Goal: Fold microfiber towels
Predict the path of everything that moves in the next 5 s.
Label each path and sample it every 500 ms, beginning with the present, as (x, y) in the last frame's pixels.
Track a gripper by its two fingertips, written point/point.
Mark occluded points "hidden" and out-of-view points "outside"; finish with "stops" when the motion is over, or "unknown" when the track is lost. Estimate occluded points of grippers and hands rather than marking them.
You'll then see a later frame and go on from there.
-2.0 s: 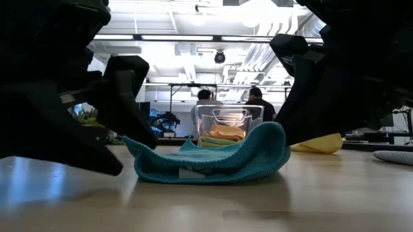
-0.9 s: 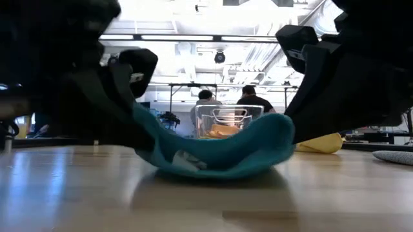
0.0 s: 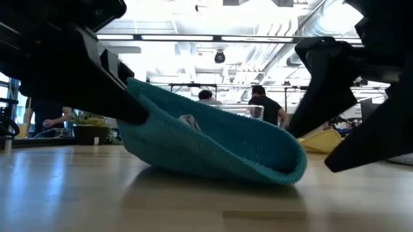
robot's left gripper: (149, 118)/(149, 118) (151, 118)/(151, 118) (153, 118)/(153, 118) (153, 119)/(153, 119) (152, 123)/(152, 123) (161, 125)/(161, 125) (161, 126)/(161, 126) (158, 130)/(158, 130) (158, 130)/(158, 130) (160, 131)/(160, 131) (158, 135)/(158, 135)
robot's right gripper: (323, 166)/(287, 139) (324, 167)/(281, 132) (294, 175)/(270, 146) (291, 173)/(281, 160) (324, 166)/(289, 127) (274, 138)/(272, 136) (301, 151)/(300, 150) (344, 156)/(312, 137) (290, 155)/(276, 137) (287, 166)/(271, 147) (290, 170)/(276, 152)

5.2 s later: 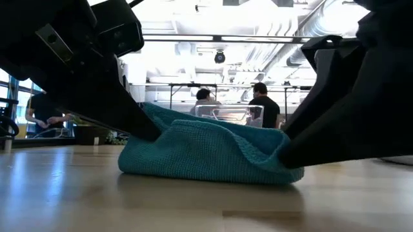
teal microfiber towel: (208, 150) (207, 132) (203, 111) (193, 132) (192, 141) (193, 139) (194, 136) (193, 142) (192, 147) stops
robot's left gripper: (158, 135)/(158, 135) (157, 98)/(157, 98) (153, 70)/(153, 70) (161, 107)/(161, 107) (160, 123)/(160, 123) (161, 125)/(161, 125) (161, 113)/(161, 113) (162, 129)/(163, 129) (159, 122)/(164, 123) (169, 118)/(169, 118) (175, 135)/(172, 134)
robot's right gripper: (282, 159)/(276, 150) (288, 110)/(288, 109) (280, 82)/(280, 81) (243, 110)/(243, 110) (241, 121)/(241, 121) (235, 124)/(235, 124) (234, 111)/(234, 111) (229, 120)/(230, 119) (237, 116)/(241, 111) (231, 126)/(231, 127) (224, 118)/(225, 120)

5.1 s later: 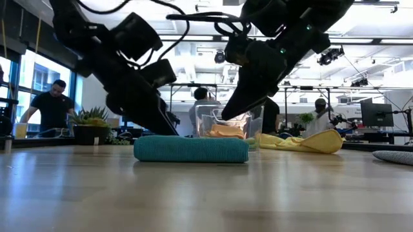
clear plastic bin of folded towels: (230, 128) (230, 128) (230, 128) (230, 128) (230, 128) (230, 128) (230, 128) (230, 128) (234, 128) (238, 128) (239, 128)
robot's left gripper: (177, 139)/(175, 138) (185, 138)/(185, 138) (185, 138)/(185, 138) (183, 140)/(183, 140) (181, 142)/(181, 142) (181, 130)/(182, 130) (168, 119)/(168, 118) (175, 115)/(175, 115) (173, 150)/(173, 150) (166, 146)/(166, 146) (161, 127)/(161, 127)
robot's right gripper: (223, 117)/(223, 119) (225, 118)/(225, 120) (226, 119)/(226, 121) (225, 117)/(225, 119) (229, 147)/(230, 148) (231, 148)/(231, 149) (235, 100)/(235, 101) (218, 122)/(218, 122) (219, 145)/(219, 145) (222, 148)/(222, 148) (222, 119)/(222, 119)

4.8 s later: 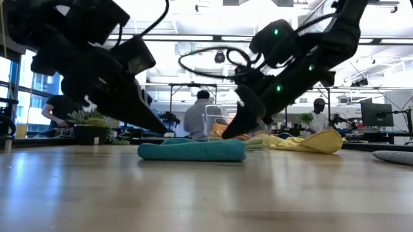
teal microfiber towel: (192, 150) (192, 150) (192, 150) (193, 151) (195, 150) (195, 150) (196, 150) (196, 150) (196, 150) (199, 150) (201, 150)
robot's left gripper: (165, 132)/(165, 132) (160, 115)/(160, 115) (167, 118)/(167, 118) (182, 128)/(182, 128) (182, 154)/(182, 154) (181, 141)/(181, 141) (173, 148)/(173, 148) (179, 133)/(179, 133) (171, 150)/(171, 150) (169, 142)/(169, 142) (152, 123)/(148, 122)
robot's right gripper: (223, 137)/(223, 137) (216, 105)/(216, 105) (205, 135)/(205, 135) (215, 151)/(215, 151) (225, 143)/(225, 143) (219, 144)/(219, 144) (222, 153)/(222, 153) (222, 153)/(222, 153) (218, 130)/(219, 130) (226, 106)/(226, 108) (236, 140)/(234, 136)

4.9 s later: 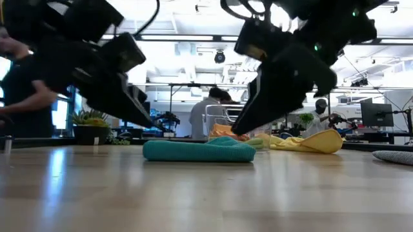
teal microfiber towel: (199, 150) (208, 150) (218, 150) (228, 151) (239, 151) (248, 151) (249, 151) (251, 145) (253, 136) (254, 134) (256, 132)
robot's left gripper: (152, 125)/(150, 125) (156, 119)/(146, 118) (155, 121)/(148, 121) (158, 125)/(152, 122) (177, 108)/(172, 103) (224, 131)/(222, 138) (217, 147)/(217, 150) (225, 140)/(225, 140) (233, 117)/(233, 117) (234, 115)/(234, 115) (234, 93)/(237, 91)
robot's right gripper: (235, 133)/(233, 132) (244, 159)/(240, 151) (259, 159)/(258, 158) (297, 161)/(290, 158) (292, 114)/(284, 115) (284, 111)/(278, 111) (273, 108)/(266, 107) (266, 141)/(258, 133) (258, 143)/(249, 129) (255, 143)/(250, 139) (252, 141)/(252, 141)

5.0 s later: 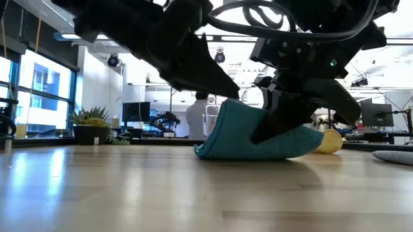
teal microfiber towel: (256, 132) (255, 131) (254, 127) (245, 105) (231, 71) (234, 80) (235, 85) (235, 93) (235, 103) (235, 114) (235, 118)
robot's left gripper: (234, 93)/(237, 91) (194, 77)/(194, 67) (159, 75)/(156, 64) (155, 83)/(153, 74) (133, 89)/(132, 85) (133, 90)/(132, 88) (135, 90)/(135, 90) stops
robot's right gripper: (252, 141)/(252, 141) (252, 140)/(252, 140) (251, 133)/(251, 133) (241, 85)/(241, 85) (225, 48)/(225, 48) (230, 68)/(230, 68) (231, 70)/(231, 70) (228, 80)/(228, 80) (225, 84)/(225, 84) (229, 102)/(229, 102) (225, 109)/(225, 108)

